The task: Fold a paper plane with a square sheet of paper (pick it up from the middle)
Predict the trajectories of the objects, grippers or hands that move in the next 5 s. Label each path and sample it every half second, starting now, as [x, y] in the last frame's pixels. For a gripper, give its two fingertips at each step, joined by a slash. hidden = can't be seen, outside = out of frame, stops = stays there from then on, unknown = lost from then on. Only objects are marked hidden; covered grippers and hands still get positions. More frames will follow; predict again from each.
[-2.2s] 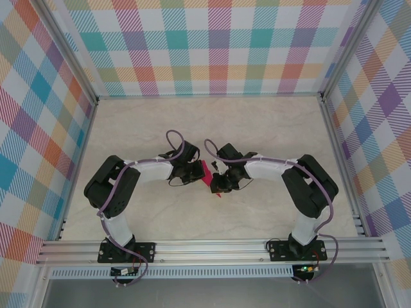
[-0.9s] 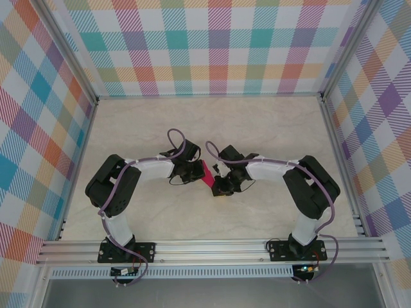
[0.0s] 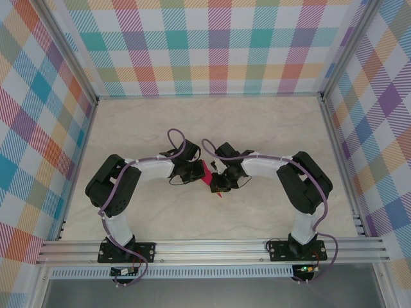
robot's left gripper: [202, 176]/[202, 176] [202, 176]/[202, 176] [202, 176]/[202, 176] [202, 176]/[202, 176] [202, 176]/[202, 176] [202, 176]/[203, 175] [205, 181]/[207, 180] [209, 179]/[210, 179] [208, 180]/[209, 180] [206, 177]/[207, 177] [202, 174]/[203, 174]

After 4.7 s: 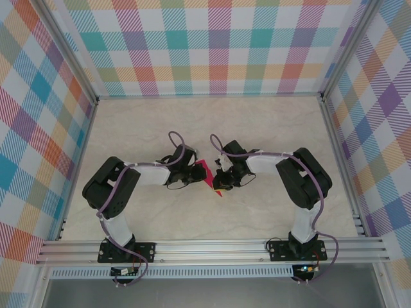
robot's left gripper: [204, 175]/[205, 175] [201, 172]/[202, 172] [195, 167]/[195, 166] [187, 161]/[188, 161] [180, 156]/[181, 156] [205, 177]/[206, 177] [210, 182]/[210, 182] [206, 175]/[206, 175] [201, 170]/[201, 170] [185, 160]/[186, 160] [172, 151]/[178, 149]
robot's right gripper: [214, 190]/[215, 190] [214, 190]/[214, 190] [214, 190]/[214, 190] [213, 189]/[214, 190] [213, 189]/[214, 190] [213, 189]/[214, 190] [213, 189]/[214, 190] [214, 190]/[214, 190] [213, 190]/[214, 190] [213, 190]/[214, 190] [212, 182]/[219, 183]

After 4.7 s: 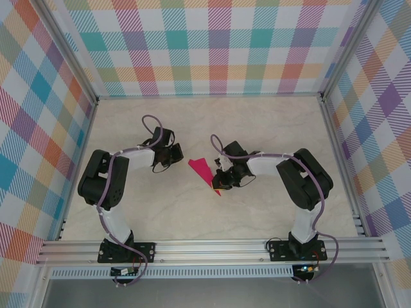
red paper plane: [204, 174] [205, 174] [205, 174] [205, 175] [205, 175] [218, 163] [226, 171] [231, 178] [229, 179] stops
robot's left gripper: [180, 156]/[180, 156] [170, 156]/[180, 152] [185, 166]/[201, 161] [199, 171]/[210, 168] [201, 172]/[201, 172] [209, 158]/[209, 158] [224, 165]/[225, 165] [223, 175]/[223, 175] [220, 178]/[220, 178] stops
robot's right gripper: [213, 189]/[214, 189] [213, 170]/[226, 170] [232, 171]/[254, 171] [237, 172]/[259, 173] [238, 171]/[260, 173] [245, 167]/[267, 172] [243, 163]/[263, 168] [236, 177]/[247, 180] [229, 182]/[237, 183] [227, 186]/[235, 187] [223, 188]/[232, 190]

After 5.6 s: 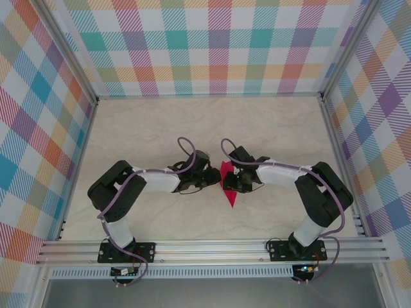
red paper plane: [229, 180] [229, 180] [222, 168] [217, 161] [214, 157] stops
robot's left gripper: [215, 178]/[219, 177] [197, 172]/[204, 169] [162, 178]/[182, 170] [154, 184]/[176, 175] [154, 185]/[175, 176] [151, 183]/[173, 174] [128, 163]/[151, 152] [106, 170]/[128, 160] [123, 159]/[146, 156] [129, 157]/[150, 154] [132, 152]/[153, 151]
robot's right gripper: [225, 188]/[232, 189] [228, 187]/[233, 188] [225, 177]/[226, 177] [214, 162]/[216, 162] [212, 162]/[216, 162] [206, 150]/[220, 150] [240, 128]/[265, 131] [282, 147]/[305, 154] [274, 148]/[296, 150] [273, 147]/[295, 148] [272, 146]/[294, 147]

